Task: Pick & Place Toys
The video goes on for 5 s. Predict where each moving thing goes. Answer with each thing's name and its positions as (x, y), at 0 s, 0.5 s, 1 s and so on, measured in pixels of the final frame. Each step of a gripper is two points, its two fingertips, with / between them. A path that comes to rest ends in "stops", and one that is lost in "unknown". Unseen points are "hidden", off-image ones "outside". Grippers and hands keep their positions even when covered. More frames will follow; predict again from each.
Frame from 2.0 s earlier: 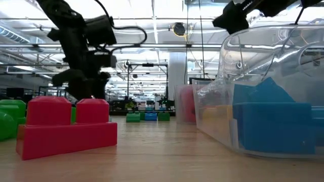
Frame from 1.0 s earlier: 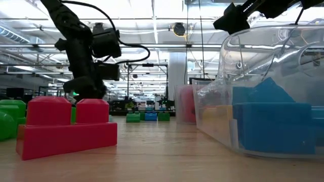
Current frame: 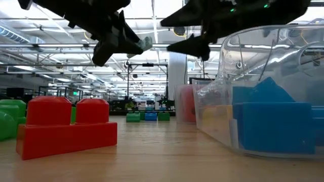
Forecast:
pale grey-green block: (140, 47) (141, 47) (142, 42) (157, 37) (228, 34) (298, 31) (315, 85) (318, 96) stops
robot's left gripper: (142, 42)/(142, 50) (143, 42)/(144, 49) (143, 42)/(144, 49) (142, 38)/(148, 49) (145, 46)/(155, 51) (151, 66)/(162, 61) (150, 68)/(161, 63) (137, 85)/(154, 80) (148, 103)/(163, 103) (150, 102)/(162, 105) (153, 100)/(164, 104)
robot's right gripper: (161, 33)/(166, 53) (138, 42)/(146, 59) (137, 49)/(141, 56) (146, 36)/(146, 37) (196, 10)/(195, 12) (293, 45)/(289, 48) (306, 16)/(279, 33) (253, 1)/(225, 22) (238, 11)/(216, 29) stops

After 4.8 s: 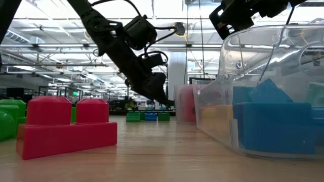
green block: (164, 117) (153, 117) (142, 117) (129, 117) (128, 117) (128, 117) (130, 107) (142, 57) (151, 16) (149, 13) (147, 11)
blue block: (151, 117) (142, 117) (131, 116) (117, 116) hidden hidden hidden hidden hidden hidden hidden
green block: (140, 116) (130, 116) (120, 116) (109, 117) stops
green block: (133, 118) (133, 118) (132, 118) (127, 119) stops
robot's left gripper: (155, 98)/(167, 101) (152, 108)/(164, 112) (127, 105)/(136, 111) (115, 91)/(125, 93) (110, 115)/(120, 118) (108, 117)/(114, 120) (109, 115)/(112, 117) (143, 65)/(145, 61) (153, 23)/(151, 14) (153, 20)/(151, 11) (152, 14)/(148, 4)
robot's right gripper: (238, 11)/(216, 28) (238, 11)/(217, 28) (239, 13)/(217, 30) (239, 12)/(217, 29) (240, 15)/(219, 31) (240, 15)/(219, 32) (240, 15)/(219, 32) (239, 21)/(220, 38) (179, 31)/(177, 37) (153, 17)/(158, 32) (153, 6)/(150, 27)

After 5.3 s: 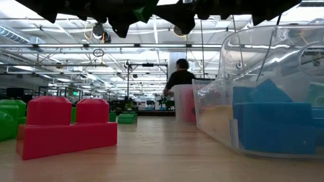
green block: (146, 9) (148, 13) (149, 13) (180, 19) (256, 39) (249, 84) (244, 94) stops
robot's left gripper: (151, 11)/(147, 2) (153, 17)/(150, 8) (153, 17)/(151, 8) (152, 30)/(148, 9) (151, 32)/(147, 11) (148, 42)/(149, 23) (94, 85)/(103, 84) (92, 105)/(99, 107) (98, 105)/(102, 105) (101, 104)/(101, 104) (113, 82)/(113, 82)
robot's right gripper: outside/(149, 17) outside/(148, 16) (144, 7)/(146, 15) outside/(162, 4) (246, 35)/(232, 45) (257, 32)/(222, 58) (255, 29)/(221, 56) (252, 29)/(219, 55) stops

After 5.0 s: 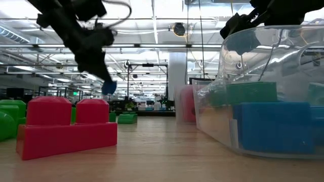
blue block: (109, 87) (130, 17) (131, 14) (132, 12) (133, 9) (211, 2) (296, 61) (316, 88) (318, 97) stops
robot's left gripper: (113, 82)/(113, 82) (127, 6)/(127, 6) (131, 1)/(131, 1) outside (130, 1)/(130, 1) (134, 16)/(133, 8) (135, 26)/(134, 13) (122, 71)/(127, 62) (105, 108)/(109, 109) (104, 119)/(106, 123) (111, 118)/(108, 121)
robot's right gripper: (252, 29)/(219, 55) (204, 31)/(190, 45) (160, 20)/(158, 23) (125, 35)/(128, 31) (128, 32)/(128, 31) (183, 12)/(179, 16) (292, 35)/(267, 51) (296, 11)/(251, 40) (274, 11)/(237, 37) stops

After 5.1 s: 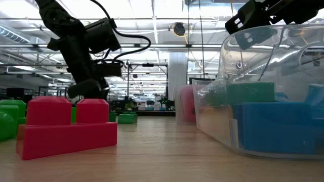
green block: (110, 117) (114, 99) (147, 36) (159, 14) (160, 10) (163, 9) (201, 22) (231, 67) hidden hidden hidden
robot's left gripper: (110, 118)/(108, 121) (113, 105)/(112, 107) (148, 38)/(146, 33) (157, 20)/(156, 13) (157, 17)/(156, 10) (157, 19)/(156, 8) (157, 23)/(156, 9) (156, 27)/(155, 15) (150, 48)/(154, 39) (124, 110)/(139, 101) (120, 124)/(127, 123)
robot's right gripper: (274, 13)/(238, 39) (268, 11)/(234, 36) (190, 16)/(186, 24) (160, 10)/(161, 24) (154, 15)/(155, 24) (154, 16)/(155, 22) (197, 13)/(191, 21) (223, 57)/(213, 64) (221, 51)/(209, 61) (217, 50)/(203, 62) (217, 50)/(203, 62)

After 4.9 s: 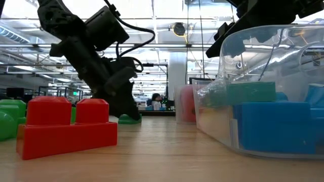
green block: (130, 119) (129, 119) (129, 119) (129, 119) (133, 105) (145, 44) (151, 28) (151, 29) (183, 24) (241, 12) (268, 5)
robot's left gripper: (121, 125)/(131, 123) (114, 120)/(121, 119) (124, 114)/(136, 110) (123, 123)/(132, 123) (123, 116)/(126, 117) (147, 43)/(145, 36) (150, 35)/(148, 27) (150, 35)/(148, 27) (151, 41)/(150, 20) (151, 43)/(150, 18) (152, 44)/(151, 19)
robot's right gripper: (217, 50)/(203, 62) (217, 51)/(204, 63) (217, 51)/(204, 63) (217, 51)/(204, 63) (217, 52)/(204, 63) (186, 38)/(182, 49) (154, 22)/(152, 41) (149, 33)/(149, 42) (161, 32)/(159, 39) (267, 3)/(246, 19) outside/(249, 11)

